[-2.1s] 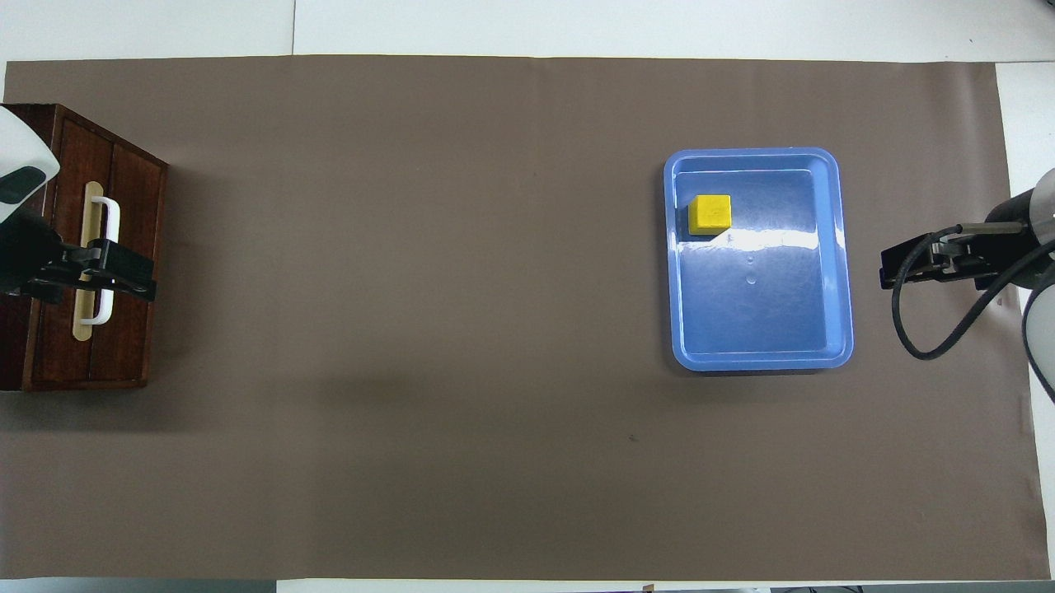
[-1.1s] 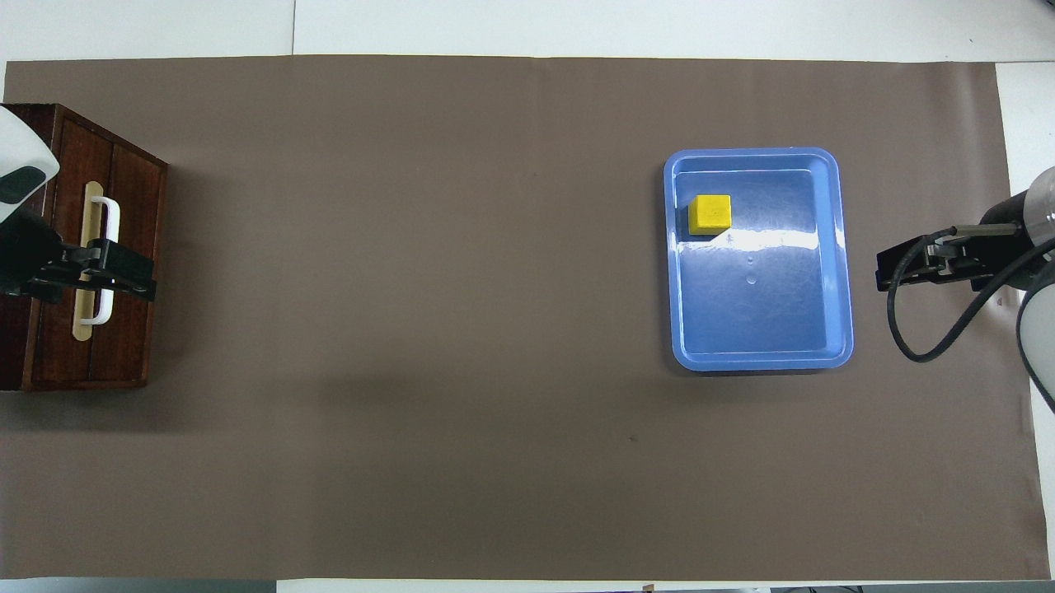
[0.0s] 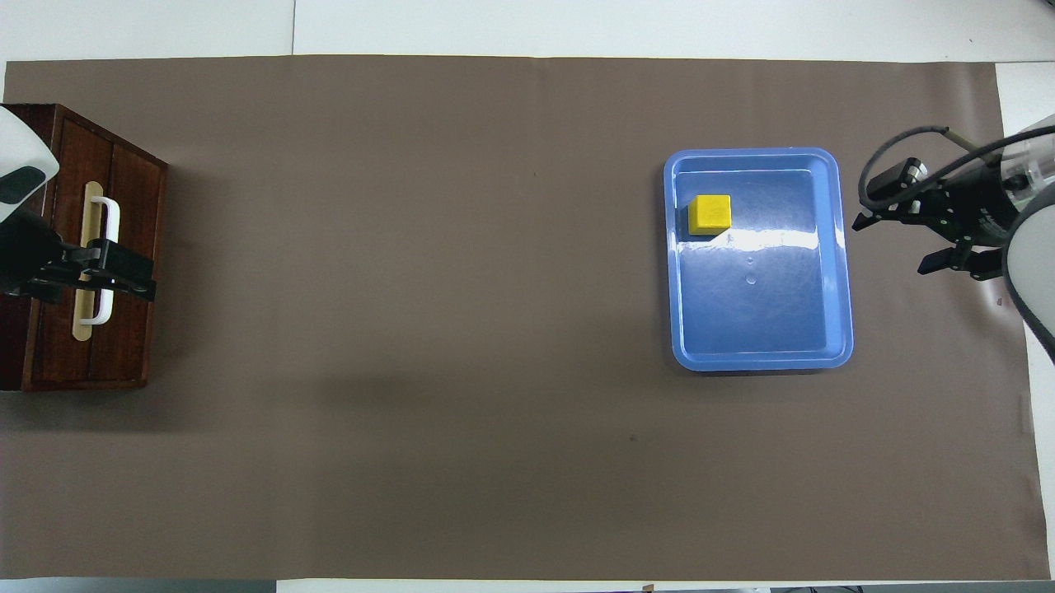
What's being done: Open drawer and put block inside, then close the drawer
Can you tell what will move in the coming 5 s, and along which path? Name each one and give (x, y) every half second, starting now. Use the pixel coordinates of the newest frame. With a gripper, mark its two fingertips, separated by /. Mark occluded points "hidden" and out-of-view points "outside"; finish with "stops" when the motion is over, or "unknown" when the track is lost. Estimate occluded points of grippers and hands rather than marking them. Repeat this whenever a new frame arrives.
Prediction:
yellow block: (710, 214) (710, 214) (710, 214) (710, 214) (710, 214) (710, 214) (710, 214) (710, 214) (710, 214) (710, 208) (705, 182)
robot's left gripper: (146, 288)/(56, 291) (146, 288)/(56, 291) (146, 288)/(56, 291) (146, 288)/(56, 291) (146, 288)/(56, 291) (146, 288)/(56, 291) (145, 288)/(56, 291) (149, 288)/(60, 290) (161, 264)/(66, 259) (184, 249)/(98, 230) (171, 257)/(91, 235)
robot's right gripper: (919, 263)/(858, 222) (812, 224)/(789, 166) (776, 221)/(767, 167) (764, 229)/(757, 176) (752, 225)/(749, 173) (742, 229)/(741, 179) (722, 233)/(723, 184) (710, 234)/(712, 186) (709, 233)/(709, 192) (711, 228)/(709, 196) (709, 200)/(704, 163)

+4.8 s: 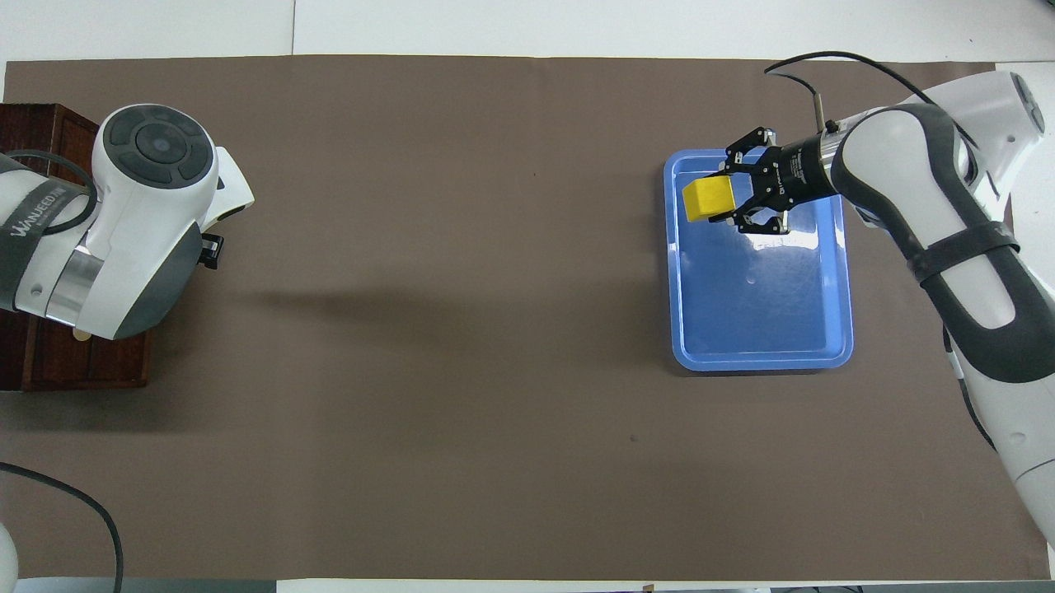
yellow block: (709, 199) (673, 181) (608, 195) (543, 208) (503, 212) stops
wooden drawer with white handle: (49, 250) (49, 250) (49, 250) (49, 250) (49, 250) (51, 250) (70, 250) (101, 250) (120, 249) (132, 249) (130, 249)
robot's left gripper: (184, 254)/(103, 231) (157, 260)/(77, 242) (175, 256)/(99, 238) (179, 249)/(102, 237) (180, 247)/(104, 235) (187, 242)/(111, 231) (228, 234)/(155, 229) (272, 232)/(201, 230) (301, 232)/(232, 232) (310, 234)/(241, 236) (314, 226)/(241, 242)
robot's right gripper: (710, 215)/(704, 180) (666, 198)/(661, 158) (597, 206)/(594, 165) (549, 231)/(544, 189) (509, 235)/(505, 193) stops

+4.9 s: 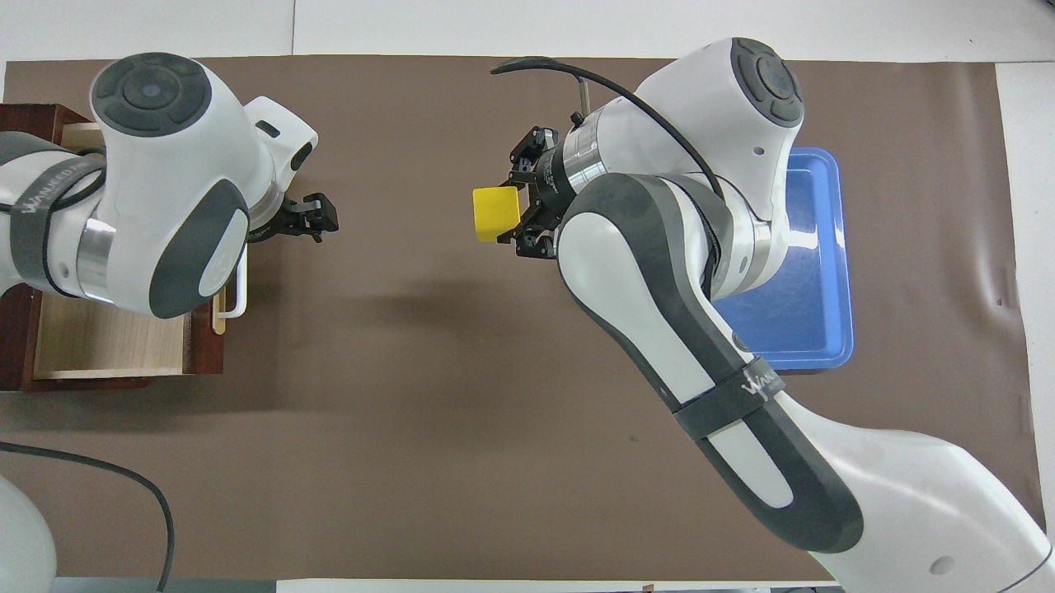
yellow block: (498, 214) (498, 214) (499, 213) (499, 212) (499, 212) (499, 213) (497, 216) (495, 215) (473, 208) (373, 182) (157, 178)
robot's left gripper: (314, 230)/(240, 241) (306, 187)/(261, 247) (329, 145)/(331, 222) (450, 164)/(452, 236) (477, 176)/(480, 248) (482, 185)/(484, 247) (480, 196)/(482, 237) (478, 196)/(481, 238) (471, 191)/(474, 234) (363, 162)/(365, 206) (130, 145)/(125, 191)
robot's right gripper: (503, 235)/(501, 194) (504, 234)/(502, 193) (505, 234)/(502, 193) (505, 234)/(502, 193) (505, 235)/(502, 193) (505, 235)/(502, 193) (503, 238)/(501, 196) (502, 238)/(499, 197) (522, 239)/(519, 170) (598, 217)/(594, 145) (726, 229)/(693, 156)

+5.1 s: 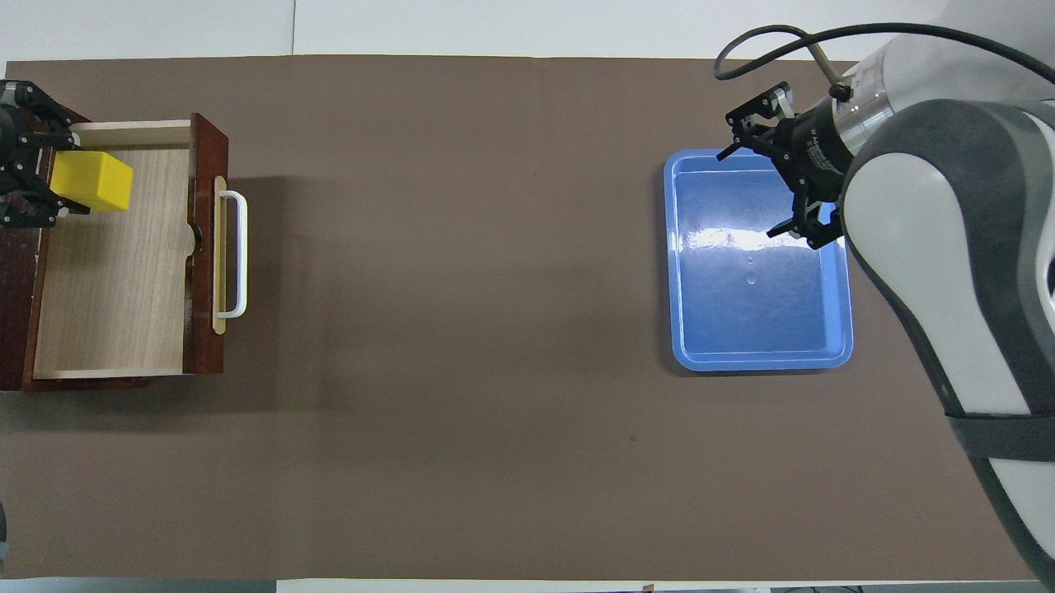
yellow block: (92, 181) (103, 231) (122, 242) (140, 252) (153, 261) (153, 265) (153, 267) (133, 267) hidden hidden hidden
wooden drawer with white handle: (130, 249) (130, 249) (130, 249) (130, 249) (130, 249) (130, 249) (130, 249) (118, 249) (83, 249) (55, 249) (48, 250)
robot's left gripper: (86, 156)/(80, 202) (94, 208)/(90, 248) (130, 219)/(131, 259) (139, 234)/(136, 272) (141, 238)/(140, 279) (115, 178)/(120, 250) (224, 194)/(225, 263) (200, 201)/(199, 268) (127, 194)/(126, 263) (69, 198)/(62, 267) (83, 203)/(59, 269)
robot's right gripper: (767, 227)/(723, 157) (923, 217)/(843, 172) (965, 222)/(878, 191) (988, 229)/(899, 224) (983, 248)/(894, 251) (992, 272)/(902, 275) (1003, 262)/(912, 271) stops

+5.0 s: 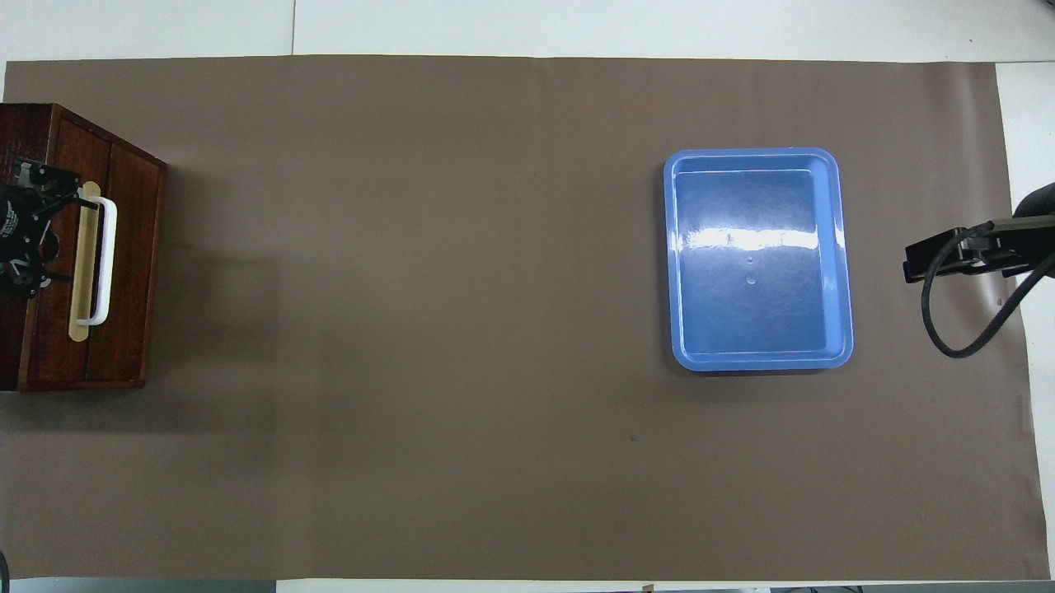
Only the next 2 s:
robot's left gripper: (83, 203)/(58, 269) (94, 214)/(33, 273) (124, 270)/(39, 293) (130, 271)/(44, 278) (120, 272)/(32, 274)

